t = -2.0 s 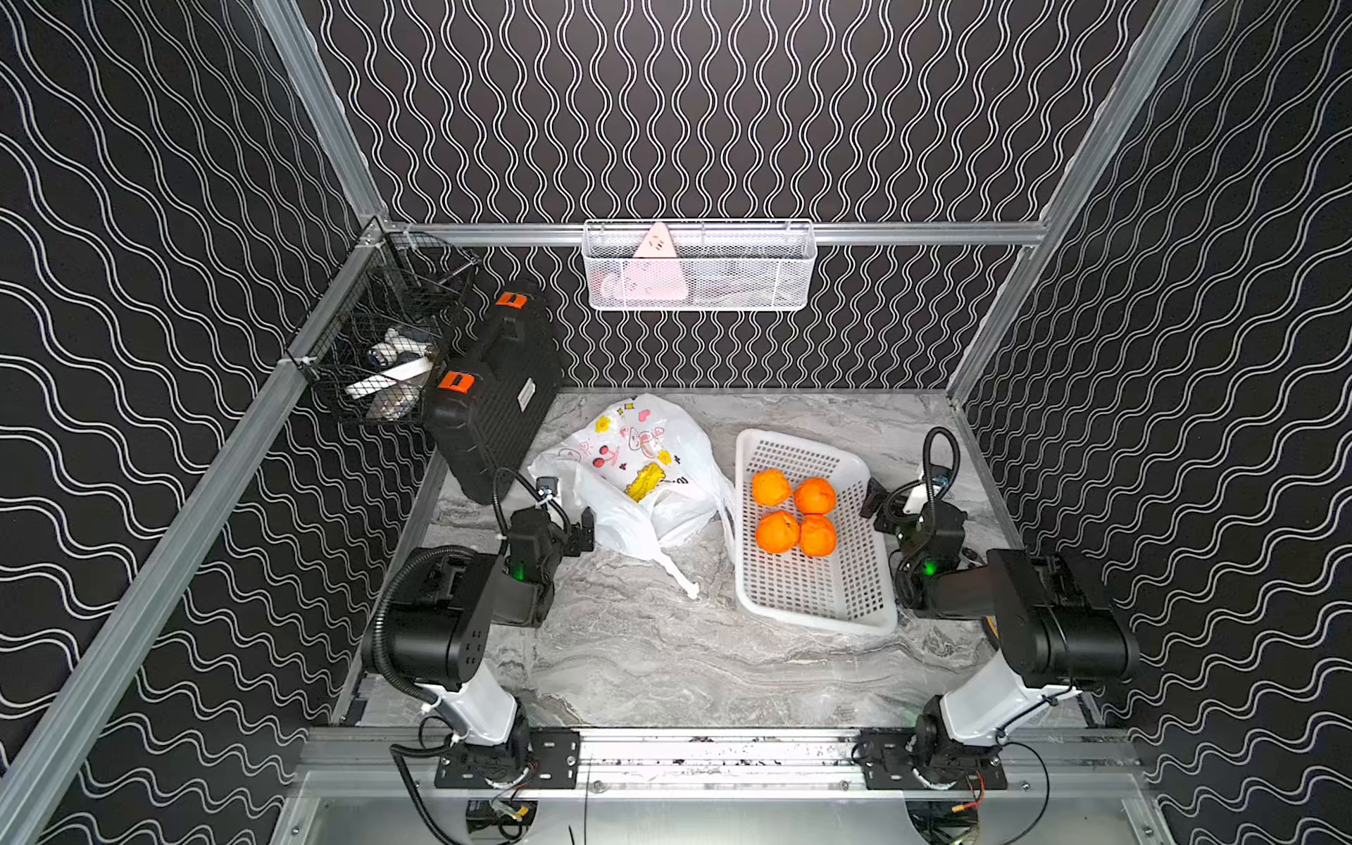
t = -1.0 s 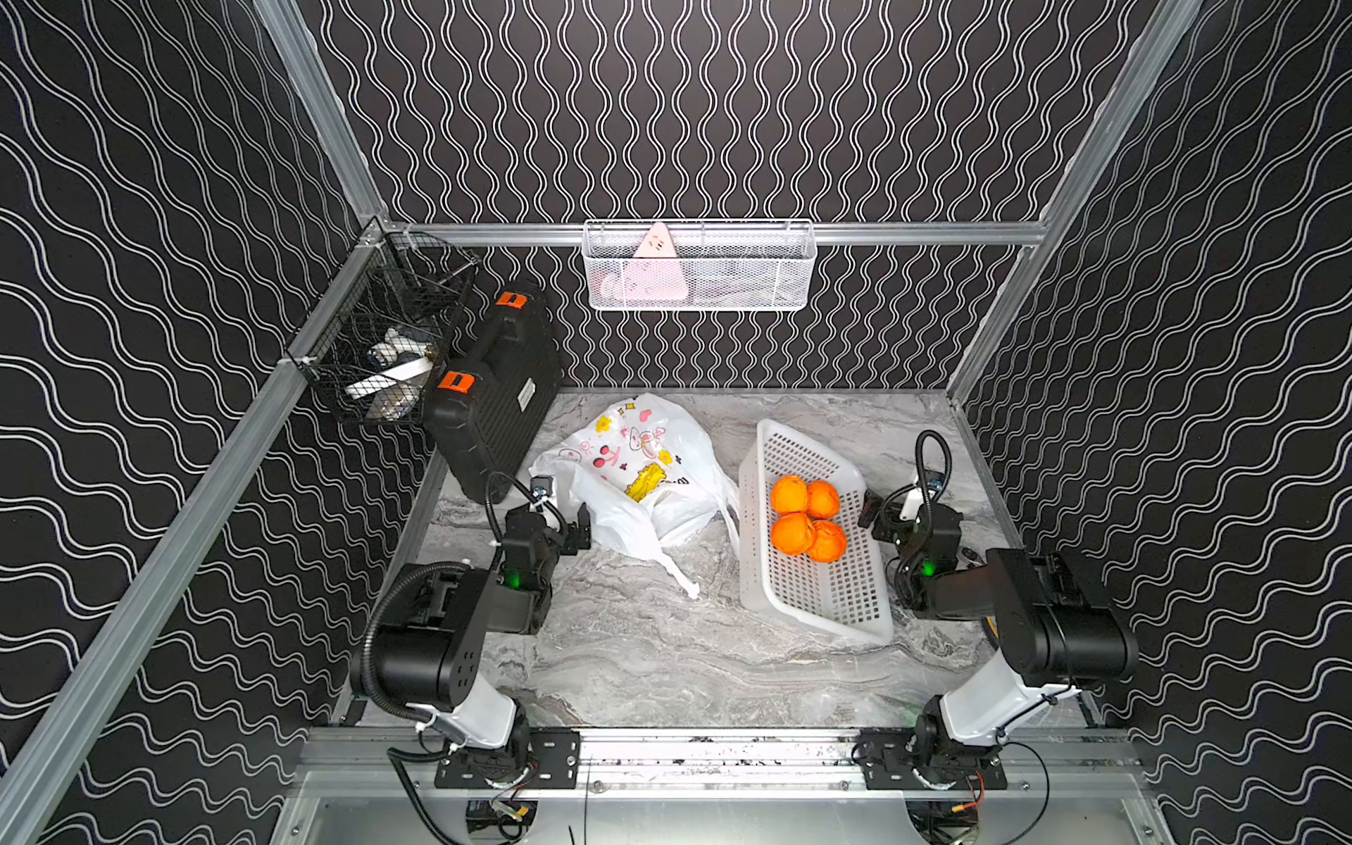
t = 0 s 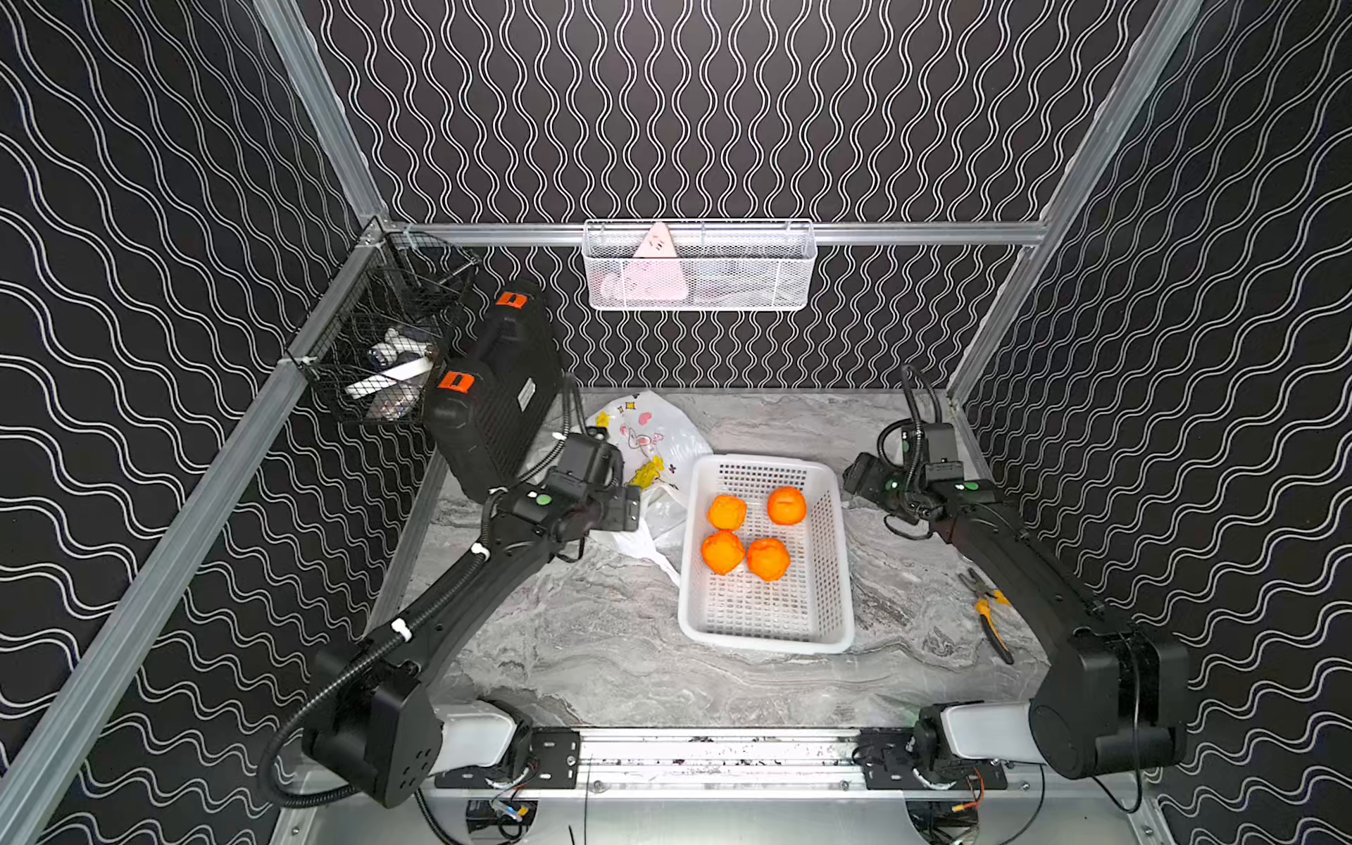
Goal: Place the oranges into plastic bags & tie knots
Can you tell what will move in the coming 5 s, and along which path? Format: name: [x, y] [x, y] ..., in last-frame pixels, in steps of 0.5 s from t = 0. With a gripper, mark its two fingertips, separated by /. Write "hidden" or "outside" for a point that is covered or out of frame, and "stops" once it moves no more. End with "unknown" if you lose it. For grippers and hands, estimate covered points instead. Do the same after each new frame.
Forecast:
white perforated basket: [767, 553] [767, 553] [767, 553] [785, 548] [793, 547] [783, 561] [778, 568] [773, 572] [793, 554] [830, 520] [830, 520]
white printed plastic bag: [627, 475] [627, 475] [625, 475] [642, 471] [642, 477] [597, 500] [565, 500] [561, 503] [594, 519] [636, 530] [638, 519]
orange: [723, 551] [723, 551] [723, 551] [743, 543] [749, 544] [742, 559] [743, 564] [734, 568] [751, 553] [784, 520] [787, 520]
orange: [727, 511] [727, 511] [727, 511] [753, 503] [755, 505] [735, 515] [718, 526] [707, 537] [732, 517] [784, 475] [786, 479]
orange: [786, 505] [788, 507] [788, 507] [816, 506] [817, 505] [782, 511] [770, 523] [772, 532] [792, 516] [832, 482] [832, 482]
orange: [767, 558] [767, 558] [767, 558] [786, 554] [793, 553] [785, 561] [791, 568] [790, 575] [805, 562] [832, 541] [842, 546]
robot's left gripper: [580, 499]/[632, 504] [627, 488]/[669, 513] [640, 491]/[652, 501] [636, 473]/[637, 474] [632, 475]/[633, 475] [570, 474]/[571, 474] [557, 447]/[558, 448] [557, 436]/[558, 436] [589, 482]/[590, 482] [645, 503]/[646, 503] [630, 483]/[631, 483]
robot's right gripper: [846, 474]/[886, 495] [829, 522]/[871, 544] [819, 523]/[848, 536] [852, 523]/[871, 531] [840, 486]/[883, 502] [794, 522]/[835, 533] [815, 511]/[858, 520] [798, 518]/[836, 522] [840, 503]/[850, 504] [886, 489]/[901, 490] [881, 453]/[923, 462]

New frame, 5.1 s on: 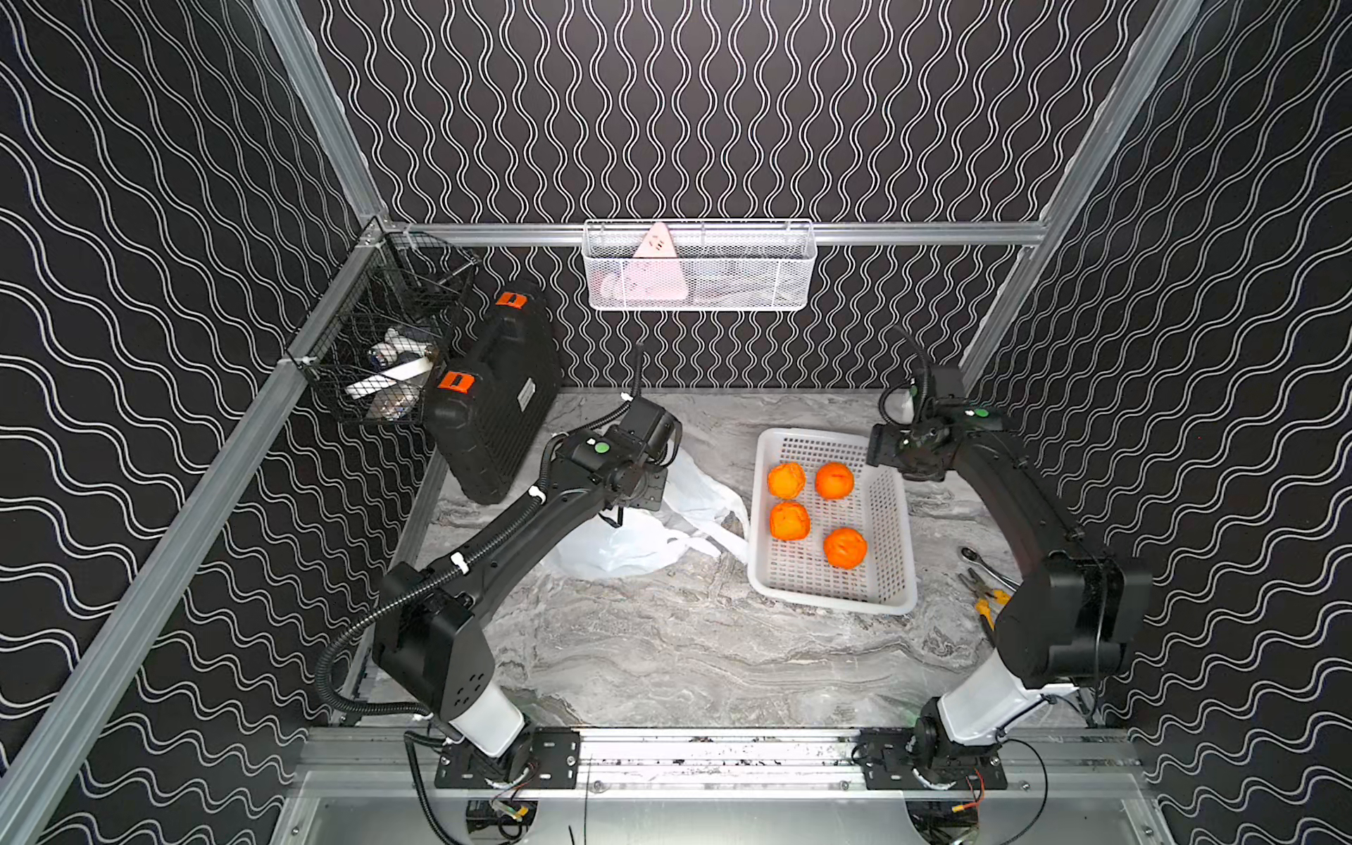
robot's left gripper: [635, 487]/[636, 487] [658, 499]/[659, 499] [623, 480]/[624, 480] [610, 477]/[611, 478] [617, 481]/[618, 481] [618, 486]/[619, 486] [608, 502]/[609, 503] [631, 484]/[631, 485] [641, 498]/[641, 499] [641, 498]/[642, 498] [636, 476]/[636, 476]
robot's right gripper: [869, 456]/[910, 466] [767, 497]/[802, 503] [701, 504]/[732, 502] [674, 523]/[701, 516] [670, 570]/[698, 562] [685, 562]/[686, 562] [713, 490]/[721, 490] [713, 474]/[741, 473] [717, 516]/[745, 515] [669, 497]/[686, 498] [672, 568]/[687, 567]

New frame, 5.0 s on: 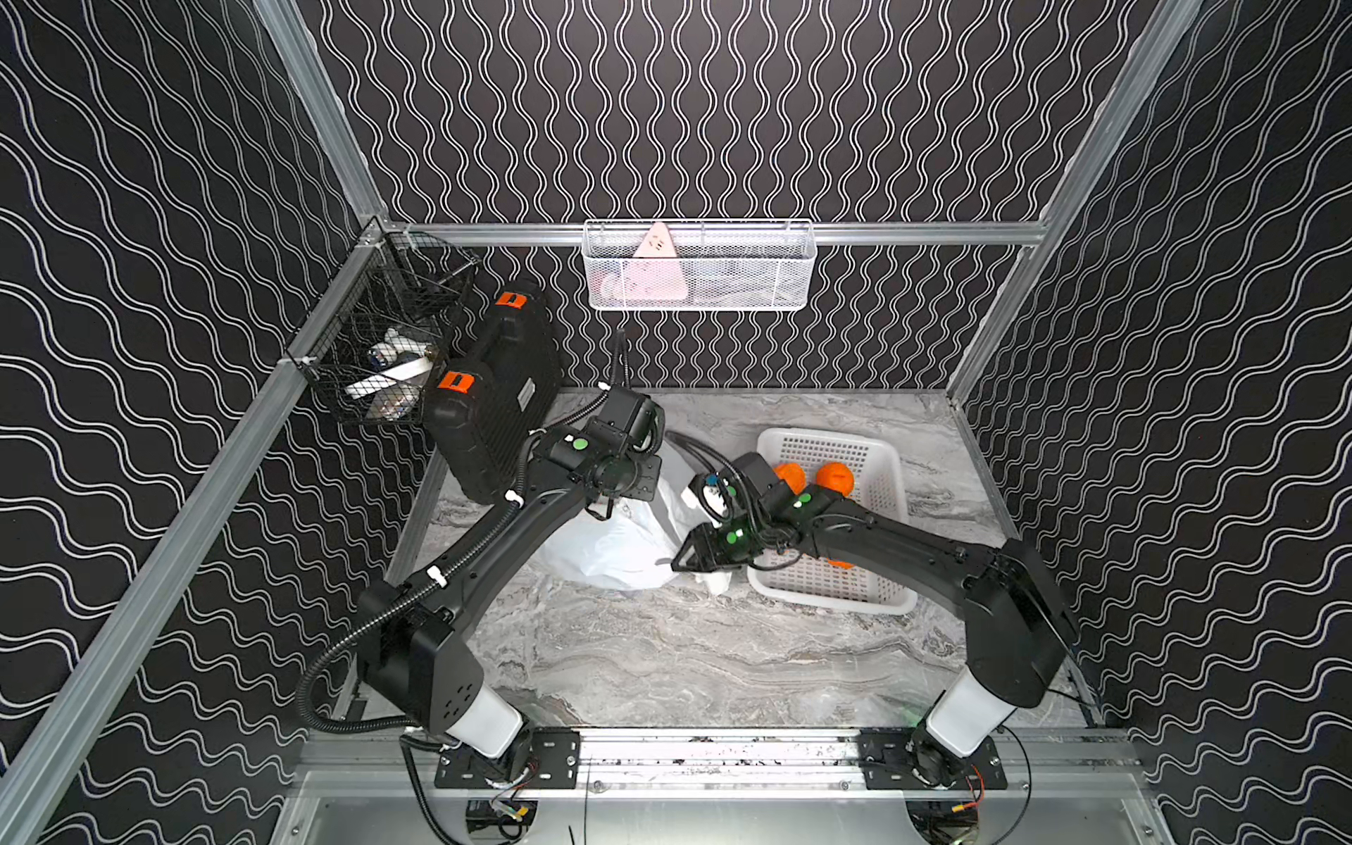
orange: hidden [788, 520] hidden hidden hidden [788, 520] [789, 515] [772, 501] [688, 527] [672, 522] hidden
robot's left gripper: [636, 476]/[636, 476] [628, 473]/[629, 473] [626, 485]/[627, 485] [625, 494]/[626, 494] [632, 503]/[633, 503] stops
robot's right gripper: [672, 568]/[687, 567] [684, 595]/[705, 590] [679, 560]/[710, 557] [701, 544]/[702, 544] [718, 502]/[746, 503] [774, 513]/[811, 518] [773, 519]/[808, 525] [781, 494]/[805, 500] [675, 526]/[695, 532] [637, 532]/[658, 538] [654, 533]/[683, 541]

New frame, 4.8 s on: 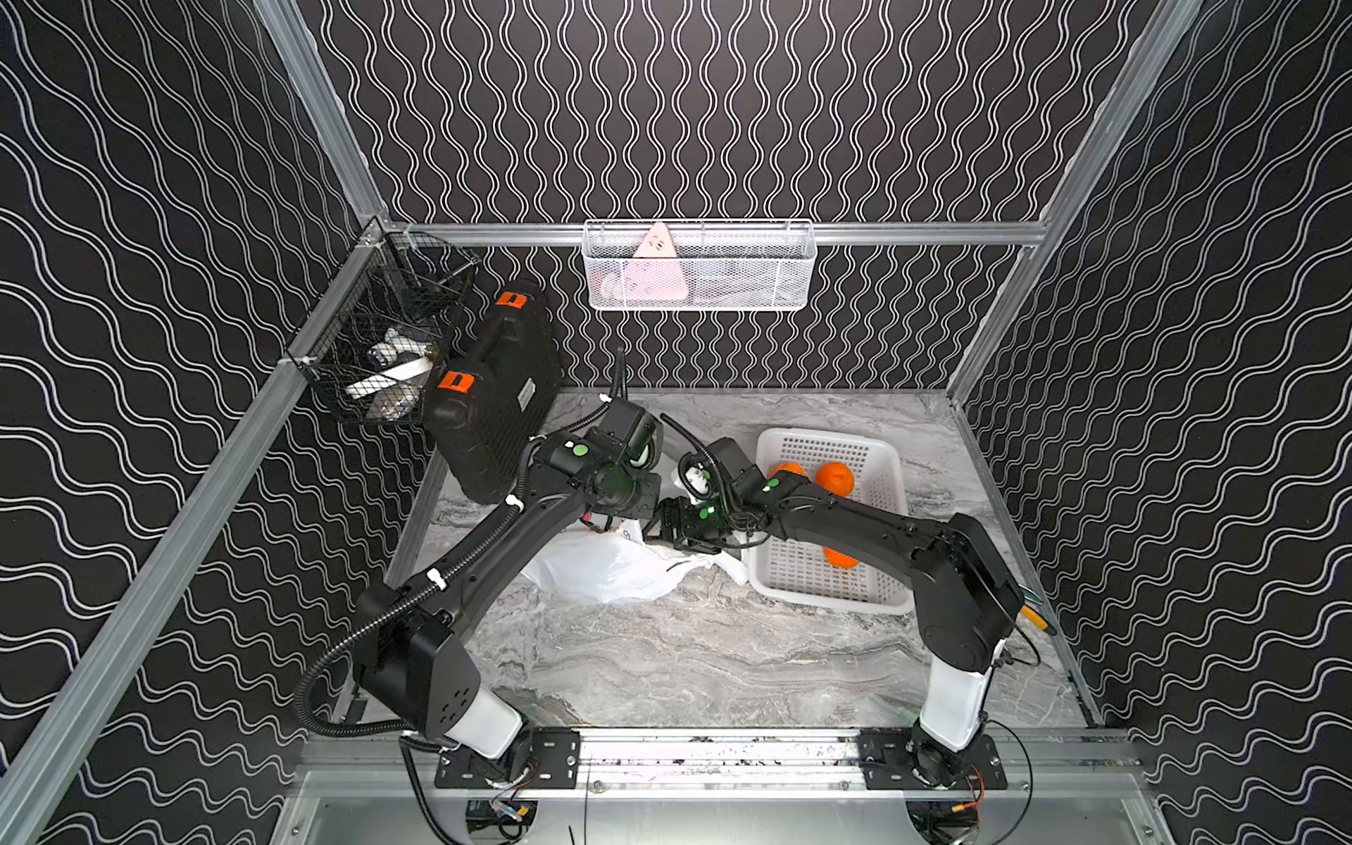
orange: [786, 480] hidden [786, 480] [789, 472] [753, 491] [683, 523] hidden hidden hidden hidden hidden
orange: [832, 482] hidden [832, 482] [832, 482] hidden [832, 482] hidden [832, 482] [832, 480] [830, 476] [786, 487]
robot's right gripper: [642, 537]/[673, 546] [717, 505]/[748, 516] [778, 471]/[814, 484] [773, 474]/[798, 484] [764, 475]/[785, 484] [651, 528]/[670, 535] [644, 527]/[676, 540] [763, 500]/[799, 515] [821, 480]/[860, 494] [821, 474]/[844, 481] [801, 477]/[823, 486]

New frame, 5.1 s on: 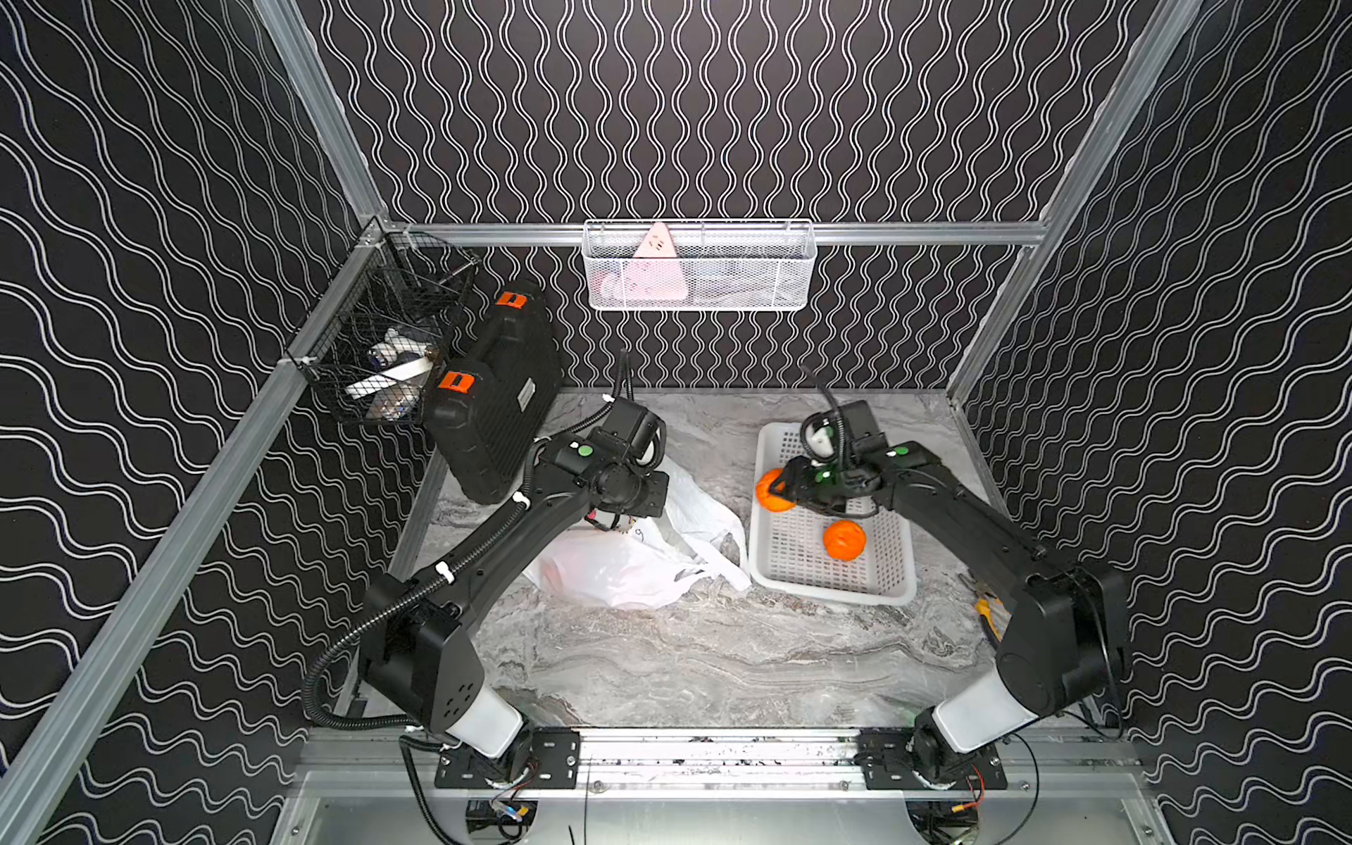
orange: [775, 490] [670, 522] [659, 526] hidden hidden hidden hidden hidden hidden hidden hidden
orange: [843, 541] [843, 541] [843, 541] [843, 541] [843, 541] [843, 532] [815, 518] [676, 528] [661, 534] hidden hidden
robot's right gripper: [771, 490]/[792, 499] [644, 528]/[663, 535] [643, 527]/[672, 539] [734, 510]/[763, 522] [823, 525]/[868, 533] [830, 535]/[864, 540] [813, 512]/[841, 520] [665, 526]/[687, 535] [631, 537]/[652, 546] [624, 520]/[639, 534] [633, 524]/[663, 544]

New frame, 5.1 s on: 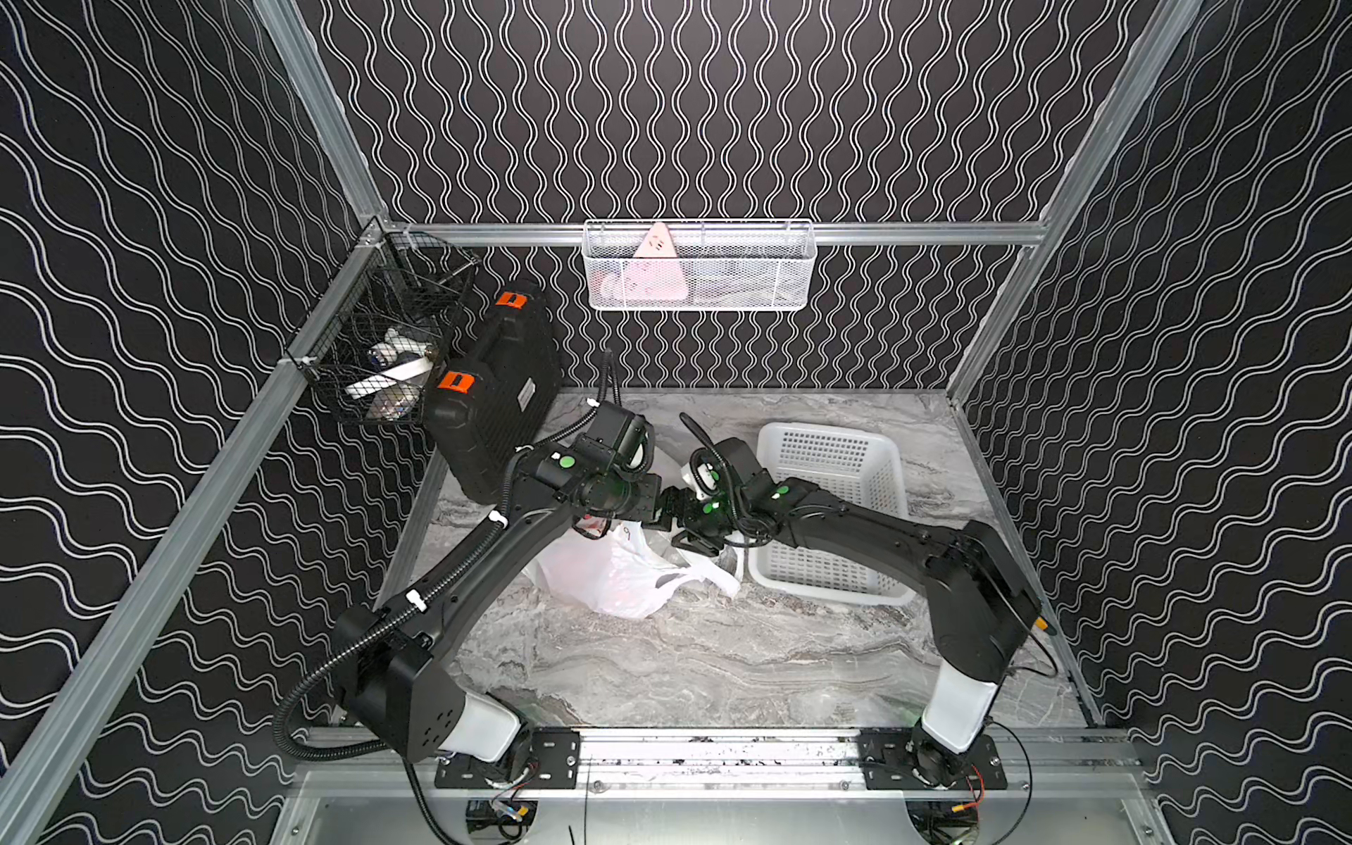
white perforated basket: [830, 513] [837, 513] [889, 503] stops
robot's left gripper: [646, 503]/[647, 503] [639, 505]/[639, 506] [651, 493]/[686, 507] [728, 556]/[748, 591] [735, 587]/[745, 611] [735, 600]/[736, 601] [755, 515]/[756, 515] [722, 471]/[723, 471] [723, 468]/[724, 469] [722, 473]/[723, 474] [722, 460]/[723, 460]
robot's right gripper: [641, 523]/[672, 541] [704, 540]/[736, 553] [778, 544]/[815, 553] [790, 585]/[823, 598] [795, 597]/[827, 612] [796, 598]/[827, 611] [762, 583]/[787, 590] [698, 582]/[723, 584] [702, 592]/[728, 582] [697, 601]/[713, 572] [707, 576]/[708, 574]

